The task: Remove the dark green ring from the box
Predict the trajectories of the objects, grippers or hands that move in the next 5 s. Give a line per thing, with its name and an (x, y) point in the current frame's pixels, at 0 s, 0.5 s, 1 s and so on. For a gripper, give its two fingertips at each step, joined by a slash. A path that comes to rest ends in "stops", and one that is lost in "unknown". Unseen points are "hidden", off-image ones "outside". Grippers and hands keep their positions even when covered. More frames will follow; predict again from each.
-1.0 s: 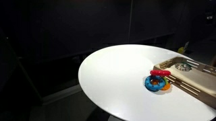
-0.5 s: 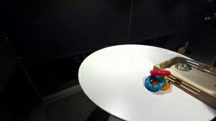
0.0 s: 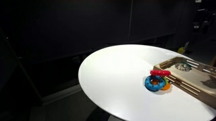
dark green ring: (186, 64) (186, 64) (186, 64) (186, 64) (186, 64) (186, 64) (186, 64) (186, 65) (183, 63) (178, 60) (173, 57)
gripper: (205, 35)/(197, 34) (202, 44)/(194, 46) (198, 55)/(189, 58) (197, 60)/(188, 63) (197, 61)/(188, 64) (193, 61)/(184, 64) (190, 63)/(181, 65) (187, 65)/(182, 66) (185, 65)/(184, 65) (181, 61)/(180, 61) (174, 56)/(172, 57)

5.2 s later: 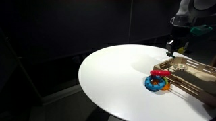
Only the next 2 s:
dark green ring: (171, 55) (164, 56) (151, 59) (129, 64) (122, 63)
gripper: (170, 56)/(169, 56) (162, 56)/(161, 56) (158, 58)/(157, 60) (165, 56)/(160, 60) (175, 52)/(168, 56)

